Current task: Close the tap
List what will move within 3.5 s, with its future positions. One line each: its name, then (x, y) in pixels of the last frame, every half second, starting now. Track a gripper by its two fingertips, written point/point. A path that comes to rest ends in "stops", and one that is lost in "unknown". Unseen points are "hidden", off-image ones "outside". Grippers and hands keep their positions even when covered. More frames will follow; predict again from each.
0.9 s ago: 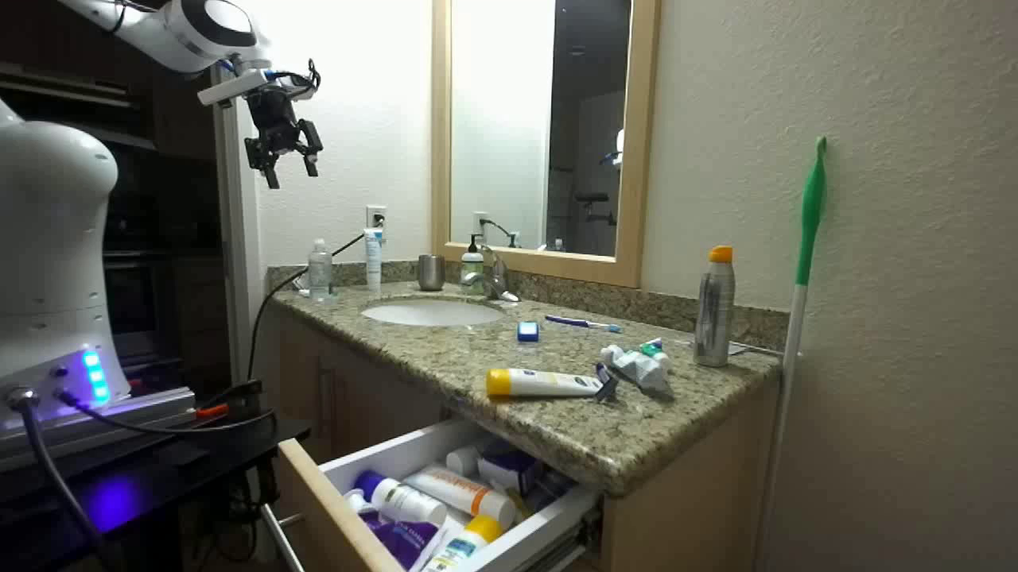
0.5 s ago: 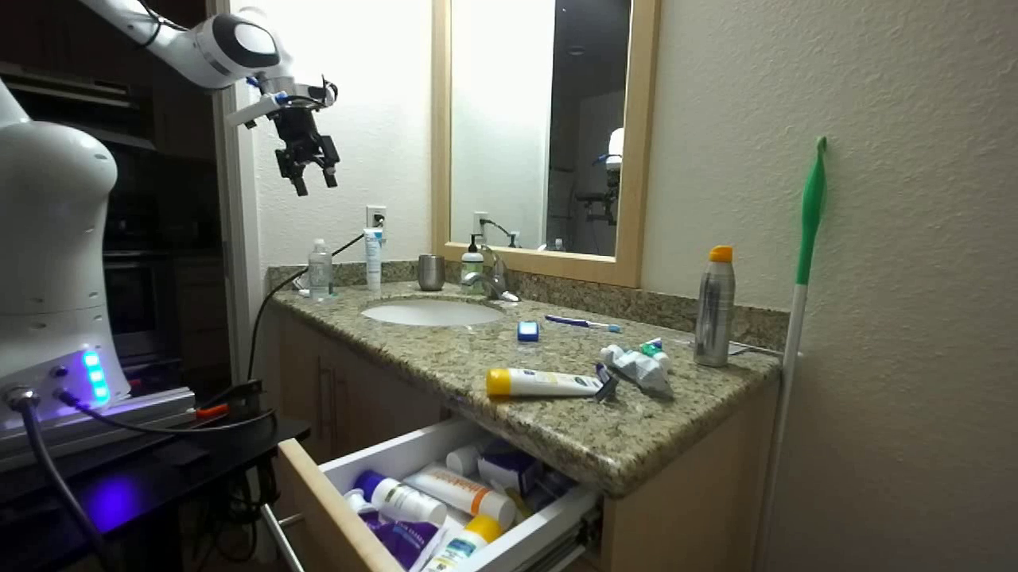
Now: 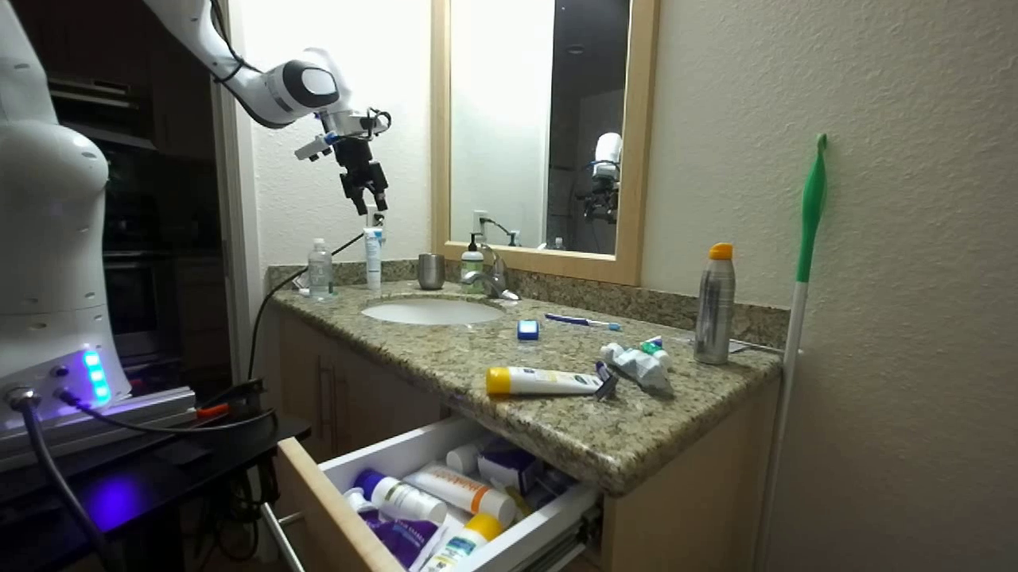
black robot gripper: (363, 214)/(383, 210) (388, 216)/(404, 211) (434, 219)/(443, 215) (458, 227)/(465, 222) (473, 237)/(480, 231) (480, 243)/(488, 235) (477, 249)/(486, 244) (474, 253)/(485, 249)

